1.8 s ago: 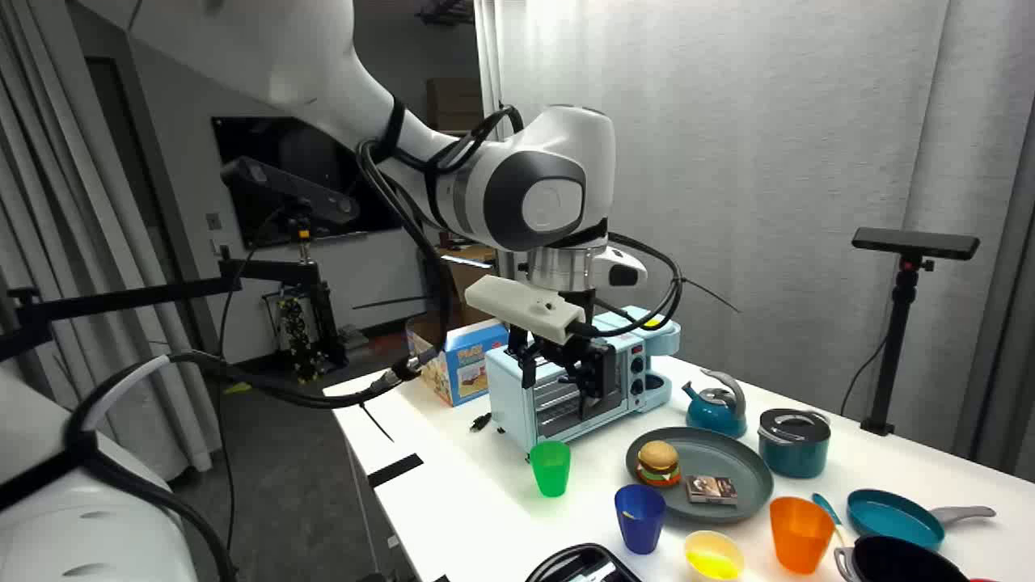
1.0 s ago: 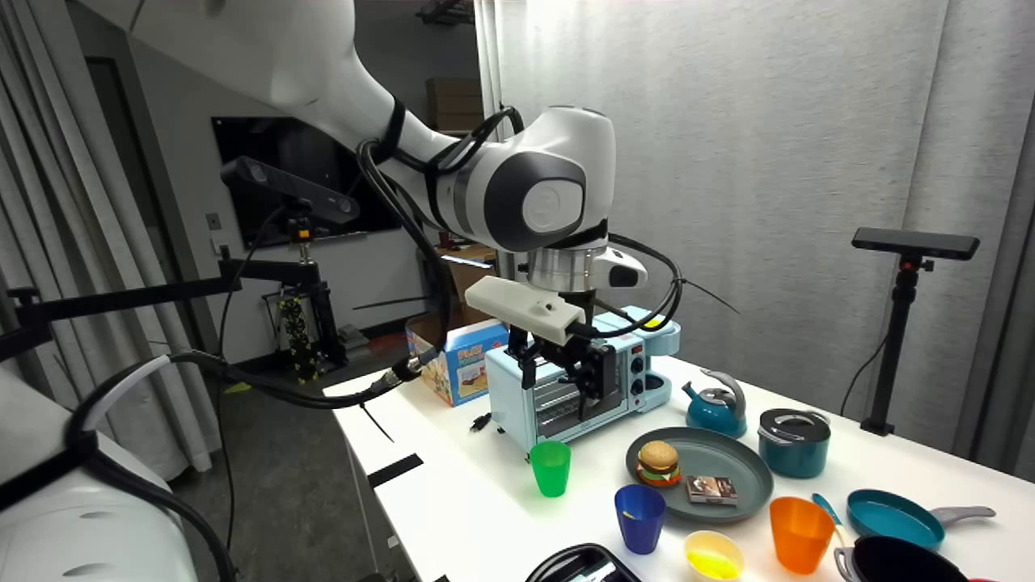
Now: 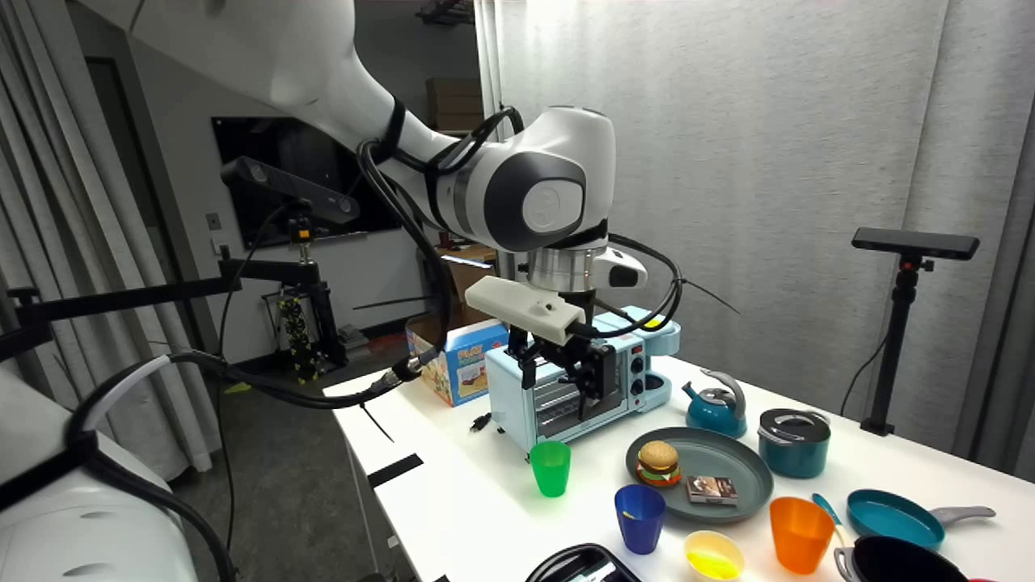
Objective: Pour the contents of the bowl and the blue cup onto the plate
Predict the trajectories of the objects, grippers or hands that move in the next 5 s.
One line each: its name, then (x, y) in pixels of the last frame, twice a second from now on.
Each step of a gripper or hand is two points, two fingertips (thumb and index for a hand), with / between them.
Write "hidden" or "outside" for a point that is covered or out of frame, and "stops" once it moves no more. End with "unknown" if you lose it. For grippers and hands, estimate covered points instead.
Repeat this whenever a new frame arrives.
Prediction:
gripper: (584, 416)/(533, 389) (584, 416)/(533, 389) (584, 416)/(533, 389) (584, 416)/(533, 389) (584, 416)/(533, 389) (602, 416)/(550, 389) (672, 441)/(613, 414) (724, 470)/(660, 436) (726, 478)/(662, 443) (766, 518)/(698, 475) (797, 575)/(727, 524)

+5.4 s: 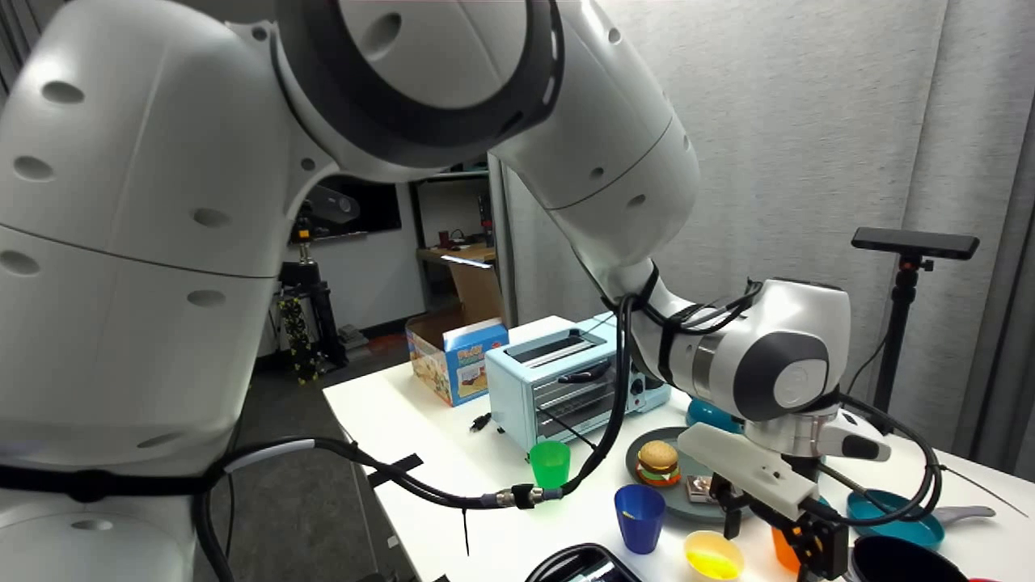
small cream bowl: (713, 559) (713, 559) (713, 559) (713, 559) (720, 561) (738, 568) (743, 557) (729, 518) (723, 489) (720, 474) (746, 465)
yellow toy fry: (712, 567) (712, 567) (712, 567) (712, 567) (717, 567) (734, 572) (739, 561) (725, 523) (718, 492) (714, 476) (738, 468)
yellow toy fry: (716, 563) (716, 563) (716, 563) (716, 563) (722, 563) (739, 568) (743, 558) (728, 519) (721, 488) (717, 473) (741, 465)
gripper: outside/(735, 541) outside/(733, 543) outside/(731, 553) outside/(728, 560) outside/(740, 579) outside (775, 579)/(773, 578) (754, 526)/(752, 525) (742, 491)/(740, 490) (728, 465)/(726, 465) (770, 456)/(768, 456)

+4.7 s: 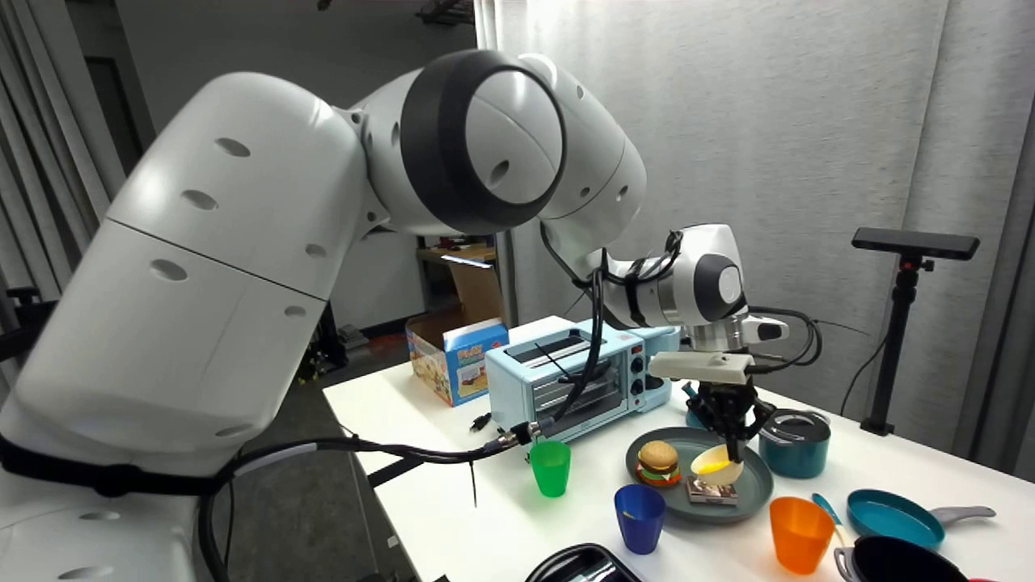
small cream bowl: (718, 467) (770, 463) (784, 459) (701, 446) (692, 430) (712, 407) (721, 397) (711, 411) (701, 424) stops
yellow toy fry: (712, 469) (762, 467) (776, 466) (691, 450) (674, 438) (681, 457) (681, 464) stops
yellow toy fry: (715, 466) (765, 464) (779, 461) (695, 447) (681, 435) (704, 411) (686, 451) (680, 458) stops
human hand: outside outside outside outside (74, 349)/(91, 346) (61, 353)/(77, 361) (22, 361)/(33, 362) outside outside outside outside
gripper: (740, 460)/(738, 460) (791, 450)/(789, 450) (804, 444)/(802, 444) (719, 432)/(718, 432) (700, 413)/(699, 413) (717, 386)/(716, 387) (716, 377)/(716, 378) (707, 390)/(706, 391) (693, 413)/(693, 413) stops

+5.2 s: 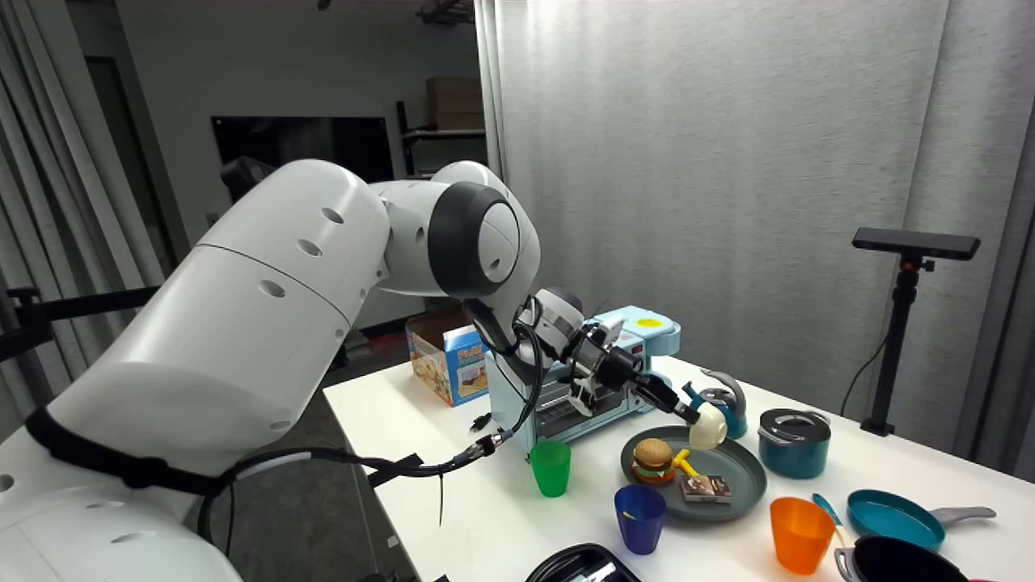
small cream bowl: (707, 427) (708, 426) (725, 418) (765, 409) (788, 468) (812, 526) (762, 558) hidden hidden hidden hidden
gripper: (698, 417)/(698, 417) (699, 417)/(699, 418) (704, 413)/(704, 413) (750, 381)/(751, 381) (823, 430)/(824, 430) (807, 520)/(806, 519) (756, 556)/(756, 554) outside outside outside/(733, 564) (720, 548)/(702, 512)

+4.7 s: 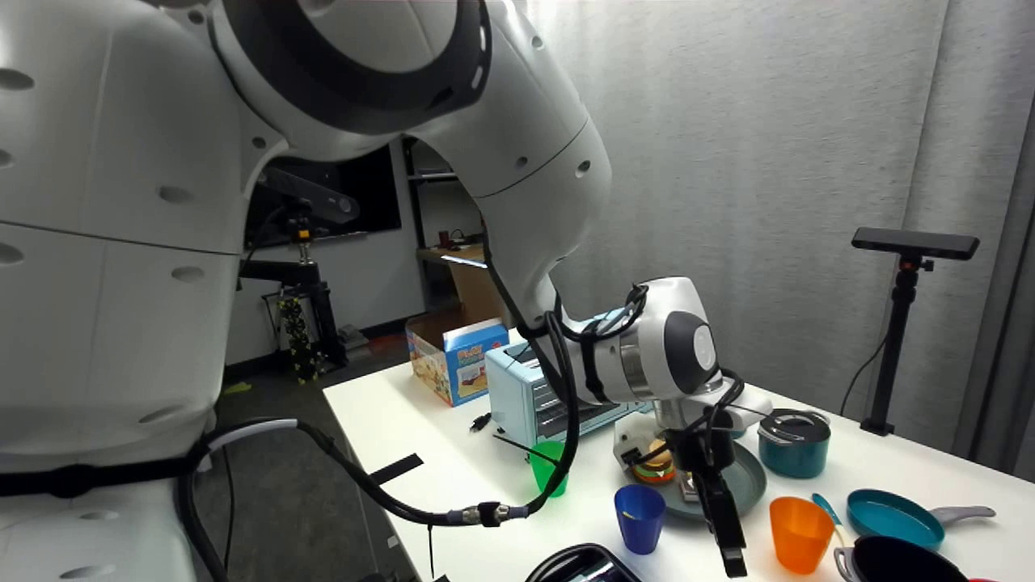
blue plastic cup: (640, 517) (640, 517) (641, 518) (642, 519) (644, 521) (660, 523) (676, 528) (699, 516) (709, 483) (719, 442) (736, 404)
gripper: (738, 573)/(720, 532) (702, 544)/(685, 509) (665, 535)/(650, 502) (668, 548)/(652, 515) (672, 549)/(657, 523) (674, 532)/(671, 527) (686, 525)/(685, 523) (713, 513)/(712, 511) (713, 460)/(712, 460) (717, 418)/(716, 419) (727, 378)/(726, 379)

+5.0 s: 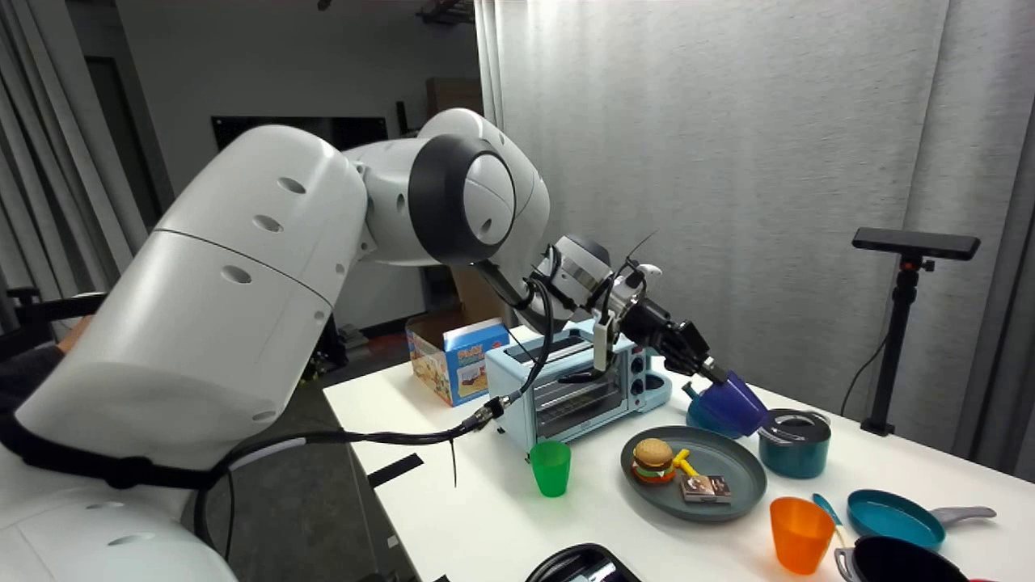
blue plastic cup: (736, 404) (753, 367) (771, 322) (771, 306) (770, 290) (767, 290) (752, 338) (744, 371) (765, 375) (775, 427) (749, 550)
yellow toy fry: hidden hidden (744, 338) (726, 384) (708, 430) (695, 461) stops
human hand: (87, 318)/(100, 325) (83, 322)/(101, 335) (50, 325)/(66, 336) outside outside outside outside outside outside outside outside
gripper: (727, 378)/(726, 379) (738, 341)/(738, 343) (747, 300)/(748, 302) (747, 272)/(747, 274) (742, 257)/(743, 259) (738, 270)/(739, 272) (728, 317)/(729, 318) (722, 351)/(723, 352) (748, 350)/(749, 351) (773, 405)/(773, 404) (758, 545)/(758, 543)

